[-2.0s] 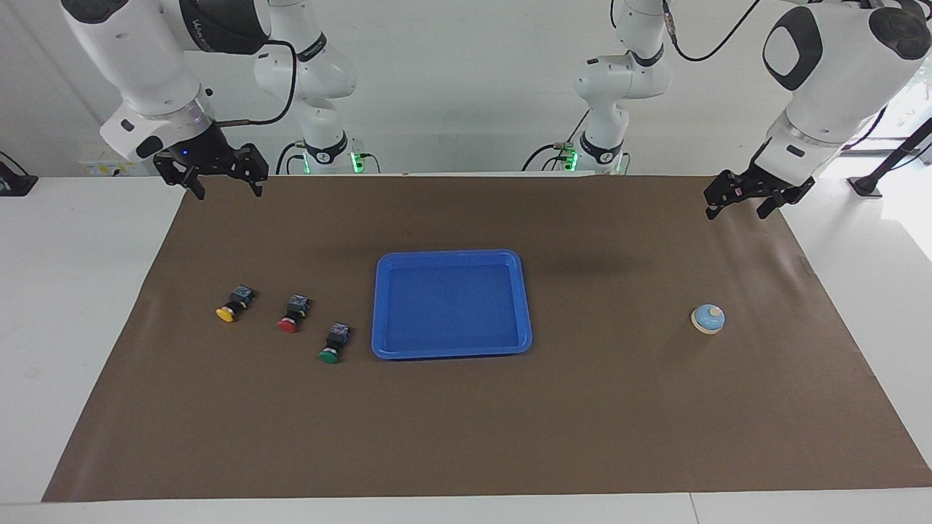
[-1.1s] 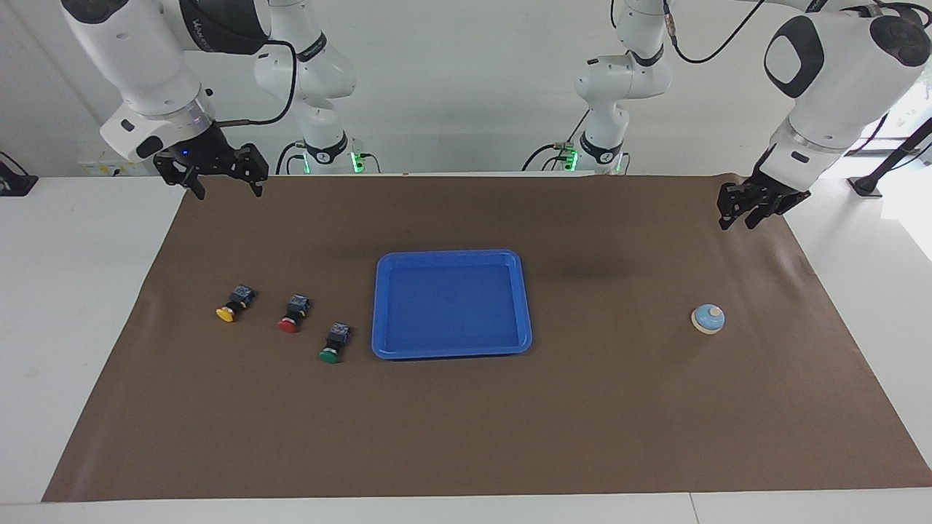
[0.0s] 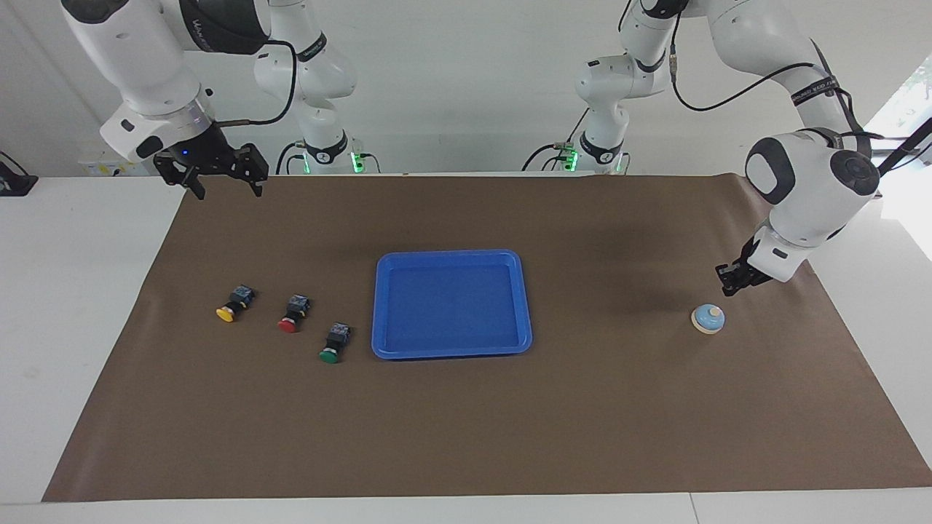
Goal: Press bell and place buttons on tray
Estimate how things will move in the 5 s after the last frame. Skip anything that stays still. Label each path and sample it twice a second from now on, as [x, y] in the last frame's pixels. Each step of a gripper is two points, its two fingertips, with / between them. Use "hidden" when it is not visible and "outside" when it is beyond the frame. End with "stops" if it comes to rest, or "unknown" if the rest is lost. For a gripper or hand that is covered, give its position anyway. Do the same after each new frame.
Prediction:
left gripper: [201, 198]/[259, 195] [201, 198]/[259, 195] [201, 198]/[259, 195] [201, 198]/[259, 195] [202, 196]/[260, 193] [204, 192]/[260, 189] [207, 201]/[263, 198] [259, 266]/[311, 263] [298, 316]/[345, 314] [315, 338]/[359, 340] [319, 338]/[358, 342]
right gripper: [725, 294]/[730, 295] [715, 312]/[720, 314] [719, 311]/[723, 312] [721, 293]/[740, 293] [714, 262]/[761, 261] [715, 242]/[763, 241] [711, 229]/[760, 227] [700, 228]/[750, 227] [697, 224]/[747, 223] [694, 215]/[744, 212] [693, 212]/[741, 211]

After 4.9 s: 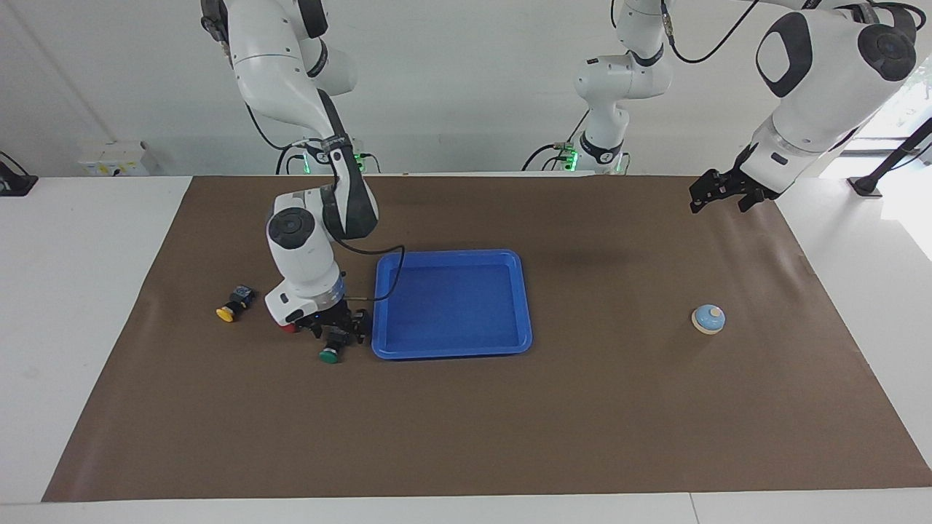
green push button: [335, 344] [332, 342] [340, 331] [412, 311] stops
red push button: [294, 314] [294, 314] [294, 314] [294, 314] [294, 314] [294, 314] [294, 314] [294, 314] [294, 314] [299, 312] [351, 293]
left gripper: [317, 338]/[361, 342] [324, 339]/[346, 342] [331, 327]/[350, 330] [405, 309]/[422, 310] [404, 310]/[422, 312] [372, 300]/[409, 306] [291, 293]/[337, 304] [266, 305]/[307, 315] [274, 309]/[311, 318] [291, 308]/[313, 312] [346, 290]/[364, 292]

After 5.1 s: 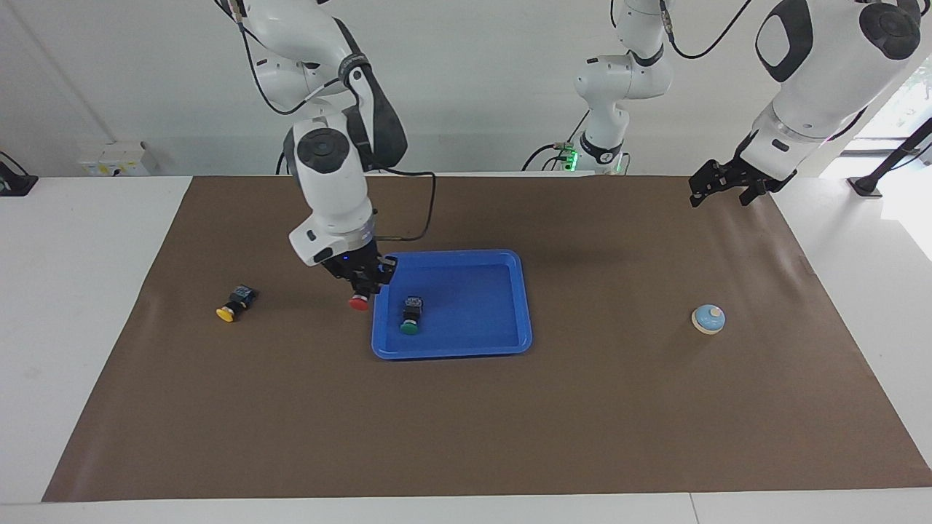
red push button: [361, 290] [439, 291] [447, 303] stops
yellow push button: [234, 304] [234, 304] [234, 304] [234, 304] [234, 304] [234, 304] [234, 304] [237, 306] [255, 295] [337, 286] [436, 286]
left gripper: [357, 287]/[374, 288] [432, 290]/[450, 291] [438, 300]/[457, 302] [393, 288]/[438, 298] [261, 290]/[312, 297] [208, 303]/[244, 312] [212, 307]/[254, 314] [227, 304]/[249, 310] [245, 295]/[267, 299] [327, 286]/[349, 290] [427, 288]/[447, 290]

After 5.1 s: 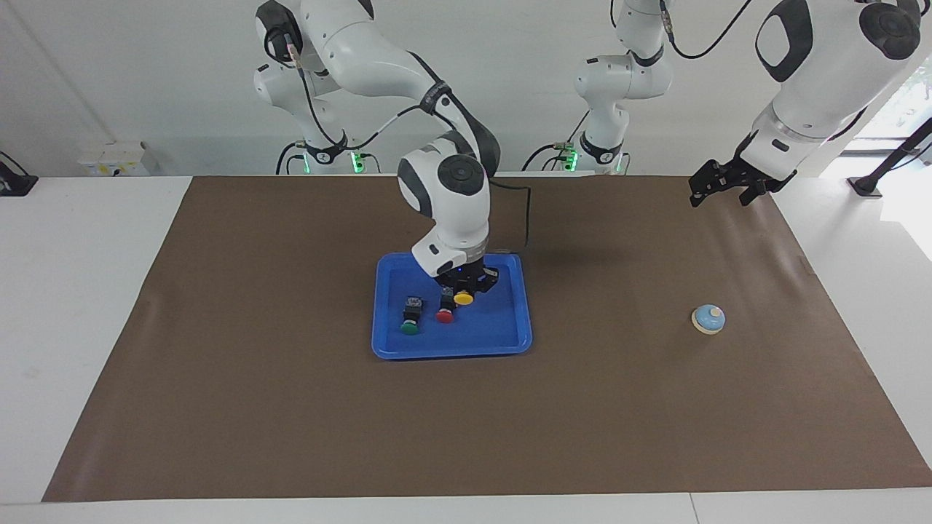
yellow push button: [465, 287] [478, 295] stops
left gripper: [456, 288]/[476, 290] [466, 296]/[493, 298] [435, 294]/[471, 300] [385, 286]/[430, 298] [280, 269]/[331, 271] [216, 228]/[272, 224] [211, 213]/[268, 208] stops

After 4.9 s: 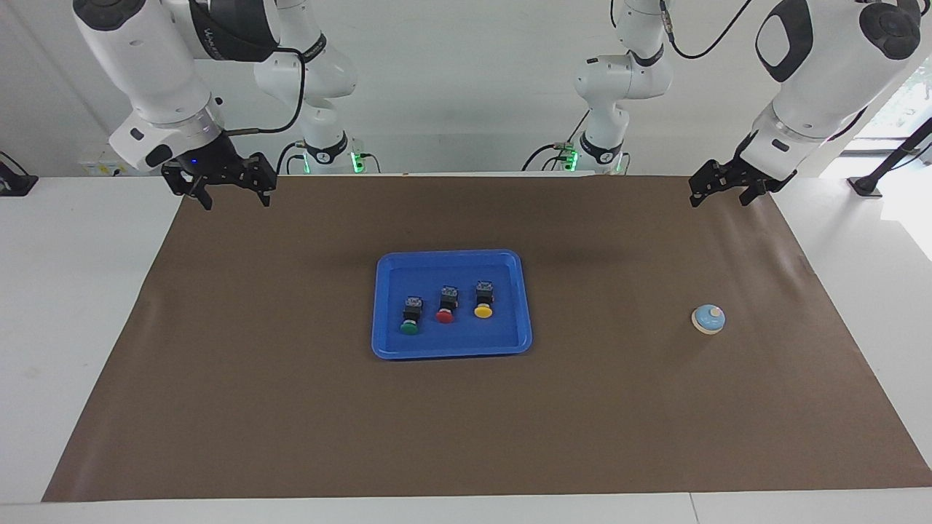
right gripper: [693, 205]/[744, 204] [693, 205]/[744, 204] [693, 205]/[744, 204] [712, 224]/[740, 222] [729, 244]/[736, 245] [718, 292]/[723, 293] [712, 310]/[717, 311] [713, 317]/[718, 319] [711, 303]/[722, 303] [703, 226]/[750, 221] [702, 224]/[748, 221]

